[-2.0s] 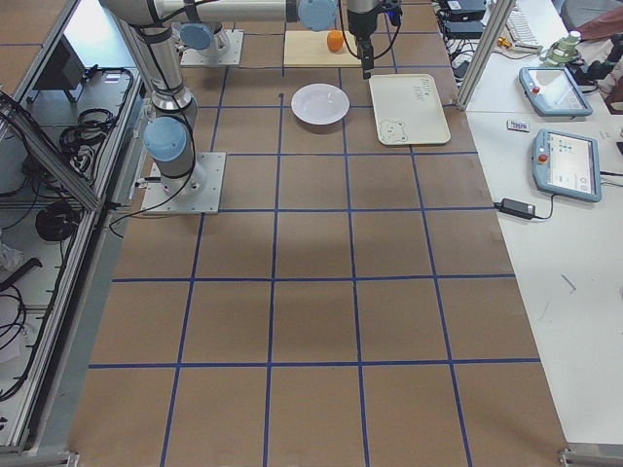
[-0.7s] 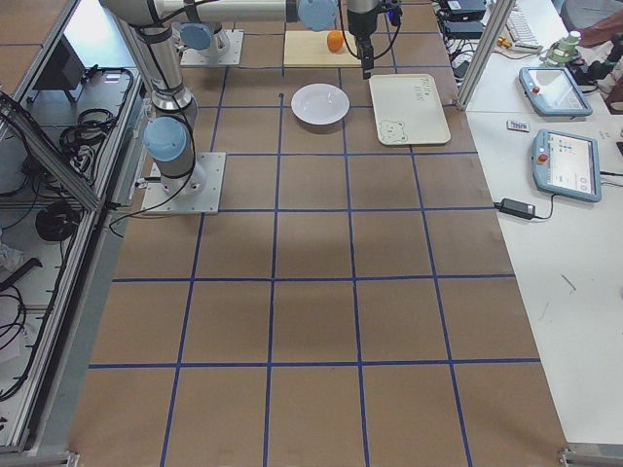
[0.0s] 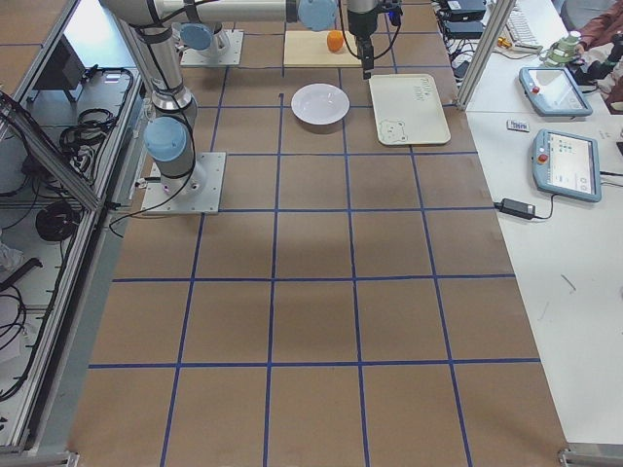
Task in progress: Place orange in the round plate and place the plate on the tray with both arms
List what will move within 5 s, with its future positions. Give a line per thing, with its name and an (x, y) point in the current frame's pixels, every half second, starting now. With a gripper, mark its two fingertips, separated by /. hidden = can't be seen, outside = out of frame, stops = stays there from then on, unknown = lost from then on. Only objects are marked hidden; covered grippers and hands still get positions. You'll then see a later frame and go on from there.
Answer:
orange: (335, 41) (335, 41) (335, 41) (335, 41) (335, 41) (335, 41) (331, 51) (325, 70) (318, 88) (318, 96) (320, 99)
robot's left gripper: outside outside outside/(339, 8) (339, 12)/(341, 26) (336, 24)/(337, 39) (334, 32)/(335, 42) (336, 34)/(338, 43) (328, 56)/(334, 64) (315, 82)/(323, 90) (319, 74)/(330, 85) (342, 14)/(350, 25)
robot's right gripper: (362, 60)/(368, 78) (362, 60)/(367, 78) (363, 59)/(366, 78) (362, 56)/(365, 75) (362, 55)/(365, 75) (361, 55)/(364, 75) (361, 56)/(364, 76) (362, 56)/(365, 76) (363, 57)/(366, 77) (368, 62)/(373, 81) (361, 72)/(365, 93)

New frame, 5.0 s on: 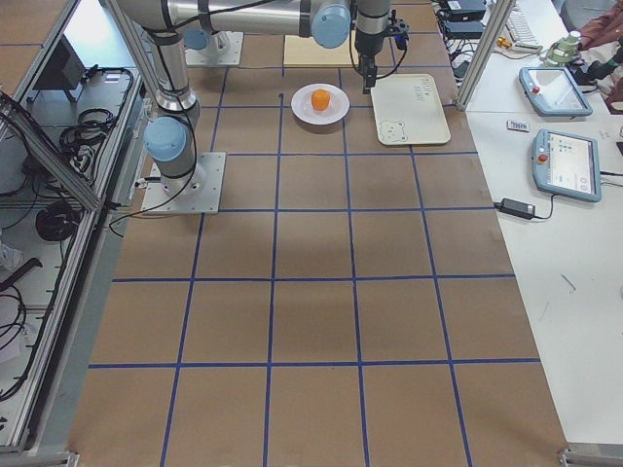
orange: (320, 99) (320, 99) (320, 99) (320, 99) hidden hidden hidden hidden (375, 79) (394, 85) (413, 92)
round white plate: (320, 104) (320, 104) (320, 104) (320, 104) (321, 103) (321, 102) (328, 99) (351, 92) (374, 85) (392, 91) (410, 98)
robot's left gripper: (342, 14)/(350, 25) outside outside outside outside outside stops
robot's right gripper: (361, 72)/(365, 93) (352, 82)/(353, 105) (341, 94)/(341, 118) (334, 103)/(333, 126) (326, 110)/(325, 130) (320, 114)/(318, 126) (318, 111)/(317, 112) (328, 97)/(327, 99) (365, 97)/(364, 99) (404, 105)/(404, 107) (408, 111)/(407, 113)

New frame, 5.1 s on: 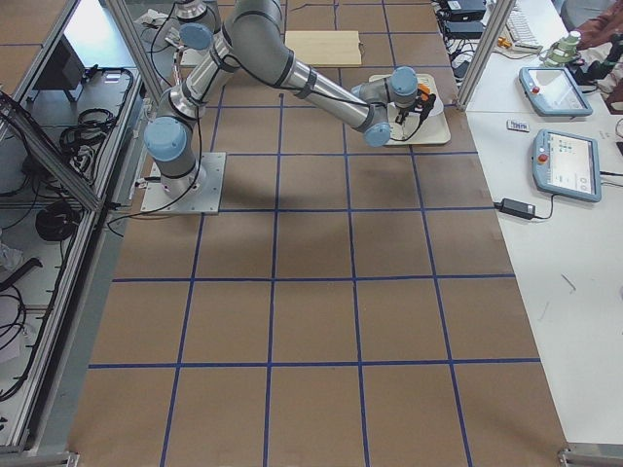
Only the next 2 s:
robot's right gripper: (408, 112)/(407, 114) (412, 113)/(407, 129) (403, 124)/(402, 145) (380, 90)/(383, 111) (356, 52)/(360, 72)

